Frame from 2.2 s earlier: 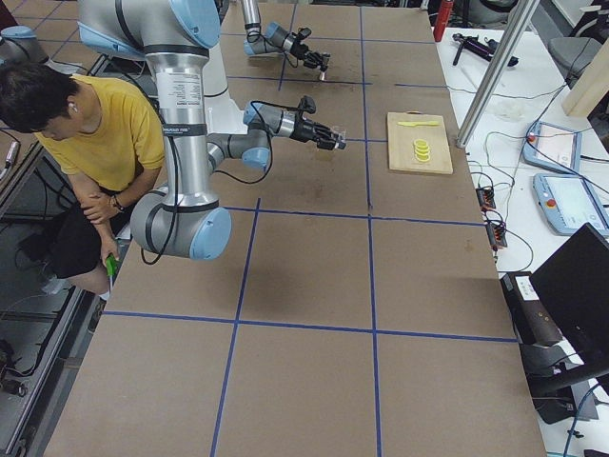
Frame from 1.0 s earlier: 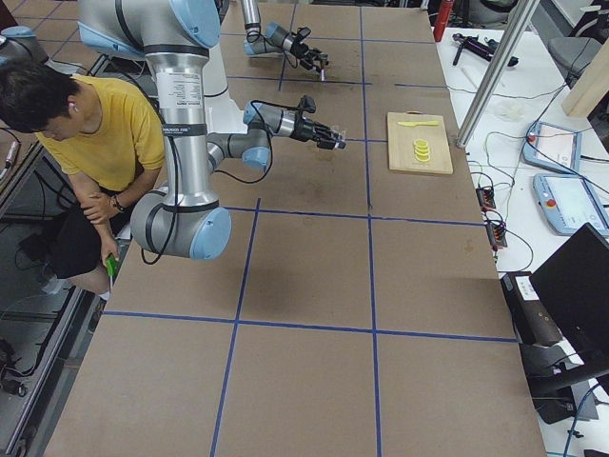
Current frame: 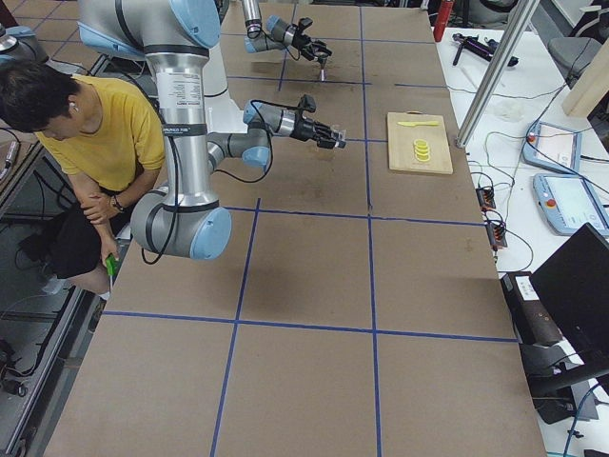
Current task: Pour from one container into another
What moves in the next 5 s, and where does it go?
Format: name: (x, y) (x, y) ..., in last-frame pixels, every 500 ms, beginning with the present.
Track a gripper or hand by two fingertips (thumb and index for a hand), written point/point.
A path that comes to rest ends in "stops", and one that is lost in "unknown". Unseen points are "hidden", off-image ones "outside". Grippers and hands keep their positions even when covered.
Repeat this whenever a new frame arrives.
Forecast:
small clear glass cup: (339, 135) (339, 135) (339, 135) (339, 135) (339, 134) (339, 134) (338, 133) (337, 136) (335, 144) (333, 156) (331, 176)
robot's left gripper: (331, 57)/(323, 64) (335, 45)/(325, 52) (346, 36)/(334, 45) (366, 17)/(352, 28) outside/(368, 12) outside outside outside/(349, 4) outside outside outside
robot's right gripper: (342, 140)/(345, 146) (342, 140)/(345, 146) (342, 140)/(345, 146) (342, 139)/(345, 146) (342, 139)/(345, 145) (342, 138)/(345, 145) (342, 137)/(345, 144) (342, 133)/(345, 141) (339, 139)/(343, 148) (337, 159)/(340, 169) (336, 180)/(339, 191)

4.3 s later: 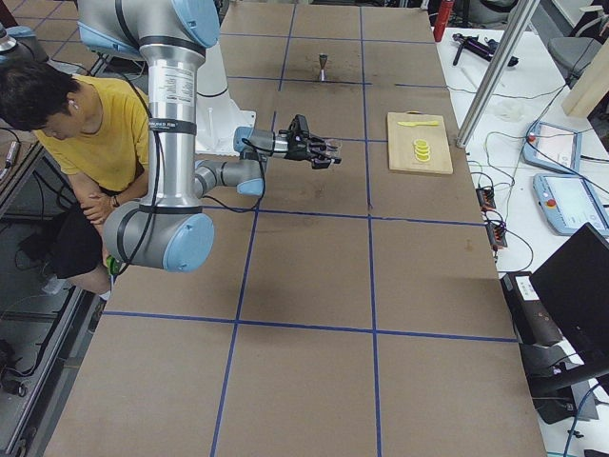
small clear glass cup: (333, 149) (331, 170) (330, 190) (327, 201) (323, 206) (321, 209) (320, 211) stops
robot's right gripper: (337, 152)/(341, 162) (336, 174)/(339, 184) (335, 193)/(338, 204) (332, 203)/(335, 213) (328, 208)/(330, 218) (325, 210)/(327, 221) (324, 210)/(326, 220) (324, 209)/(326, 220) (321, 205)/(324, 223) (322, 201)/(325, 220) (321, 186)/(325, 206)

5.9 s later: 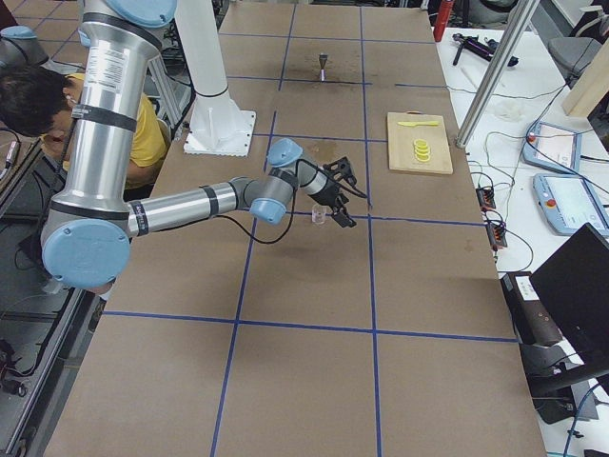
hand on the right: outside outside (122, 248)/(112, 257) (120, 251)/(110, 258) (118, 254)/(108, 260) (117, 257)/(105, 262) (117, 258)/(105, 264) (117, 257)/(105, 263) (116, 259)/(104, 264) (114, 263)/(102, 267) (117, 257)/(105, 262)
robot's right gripper: (347, 204)/(353, 226) (340, 240)/(347, 268) (317, 266)/(316, 298) (300, 280)/(295, 312) (291, 289)/(284, 322) (285, 294)/(277, 326) (286, 290)/(282, 322) (285, 290)/(281, 323) stops

